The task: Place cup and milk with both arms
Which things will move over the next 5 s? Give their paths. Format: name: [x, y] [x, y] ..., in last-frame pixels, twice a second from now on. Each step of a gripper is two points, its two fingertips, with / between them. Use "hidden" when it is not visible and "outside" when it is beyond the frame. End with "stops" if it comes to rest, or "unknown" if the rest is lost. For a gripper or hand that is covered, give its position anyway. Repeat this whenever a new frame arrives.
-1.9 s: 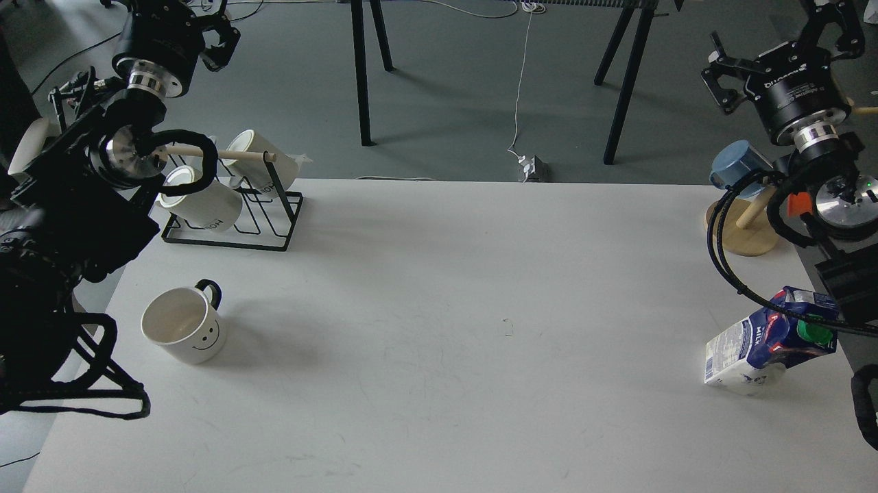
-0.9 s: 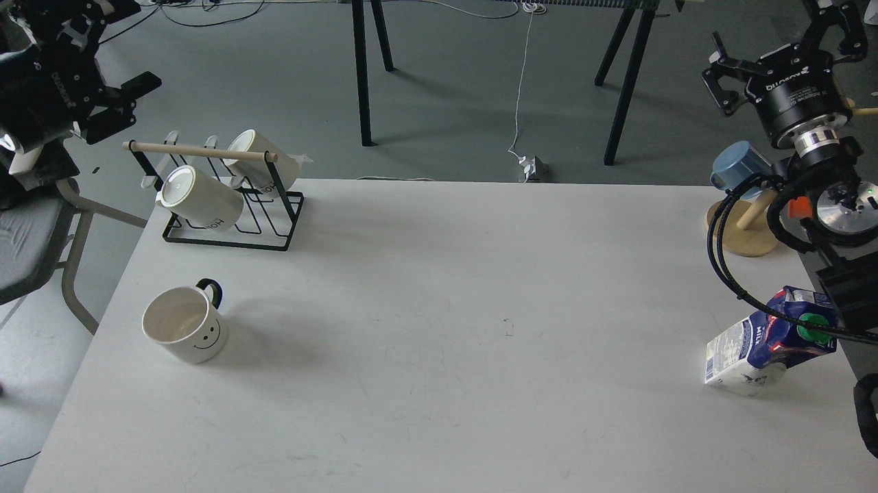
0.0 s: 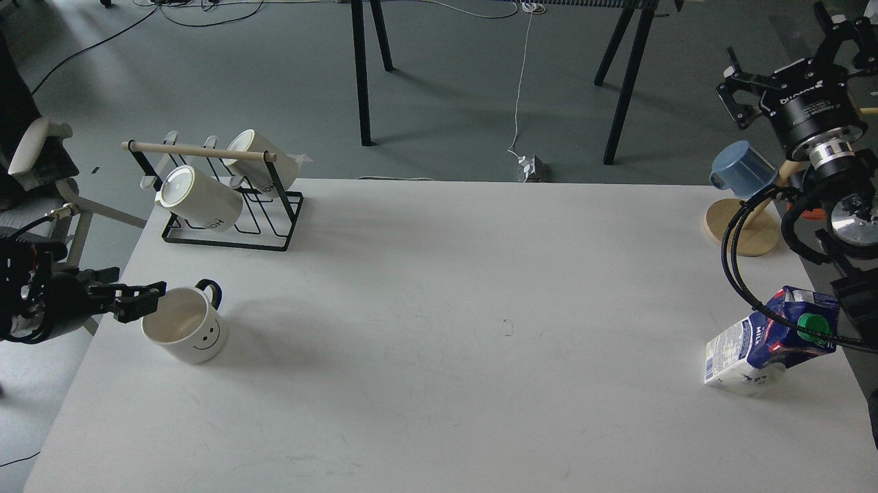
white smiley mug: [185, 323] [191, 324] [211, 324] [325, 294] [420, 314] [440, 323] [441, 329] stops
robot's left gripper: [157, 291]/[114, 281] [163, 313]/[148, 308] [187, 316]/[186, 316] [304, 275]/[302, 274] [412, 293]/[411, 291] [436, 308]/[426, 296] [436, 290]/[413, 265] [342, 53]/[316, 82] outside/[218, 26] outside/[217, 35] outside/[213, 52]
robot's right gripper: [808, 17]/[729, 55] [808, 18]/[729, 56] [808, 20]/[729, 59] [811, 25]/[732, 63] [845, 19]/[761, 57] [844, 17]/[760, 55] [869, 9]/[781, 50] outside/[833, 75] outside/[848, 228] outside outside/[806, 470]

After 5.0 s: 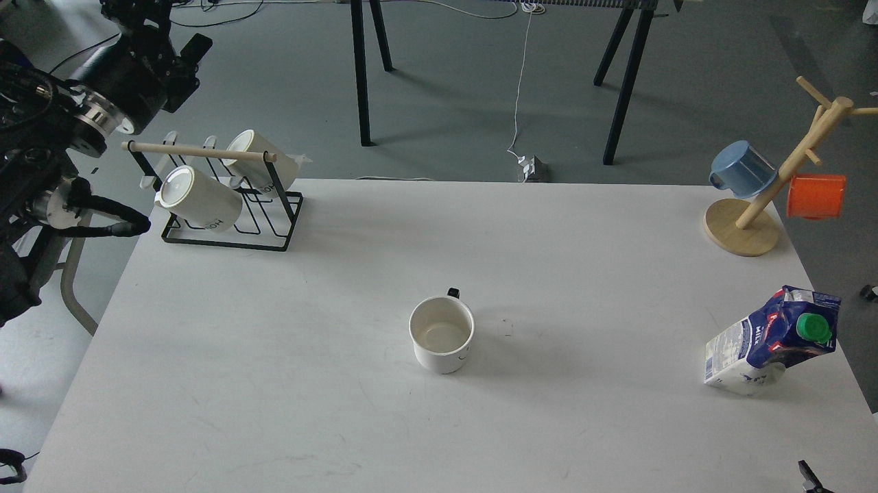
blue and white milk carton: [770, 342] [770, 342] [770, 342] [769, 342] [769, 339] [751, 330] [638, 300] [548, 287] [521, 303] stops
robot's left gripper: outside/[213, 53] [132, 4]/[177, 66] [124, 2]/[172, 64] [117, 0]/[165, 62] outside/[158, 60] outside/[157, 61] [104, 1]/[150, 64] [101, 8]/[145, 70] [97, 16]/[142, 77] [93, 23]/[137, 83] [93, 22]/[137, 83]
robot's right gripper: outside/[803, 469] [812, 402]/[740, 412] [826, 362]/[751, 370] [803, 359]/[731, 361] [800, 344]/[733, 345] [795, 334]/[757, 334] [699, 302]/[665, 308] [557, 281]/[523, 295] [539, 303]/[509, 319] [547, 305]/[495, 333] [550, 302]/[496, 330]

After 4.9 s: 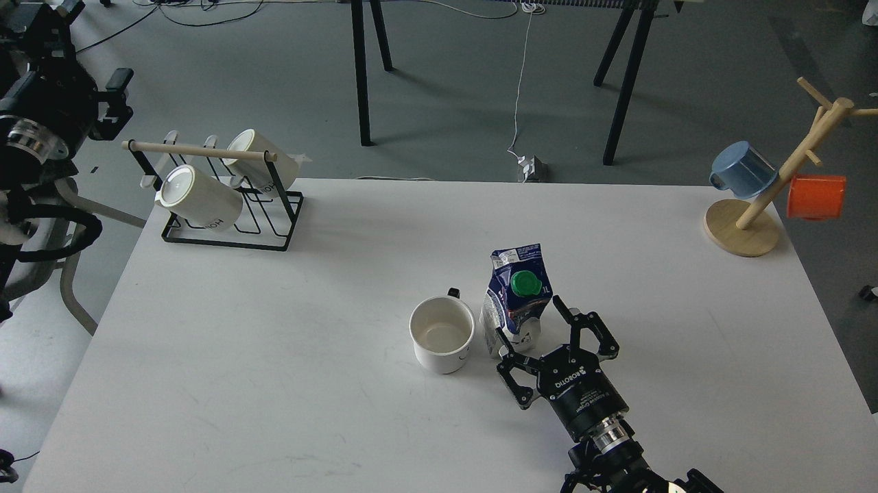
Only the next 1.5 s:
robot's left gripper: [93, 23]/[137, 83] [93, 23]/[137, 83] [77, 11]/[135, 70] [89, 10]/[158, 62]
robot's right gripper: [550, 302]/[497, 331] [552, 317]/[494, 345] [738, 223]/[664, 256] outside/[779, 49]

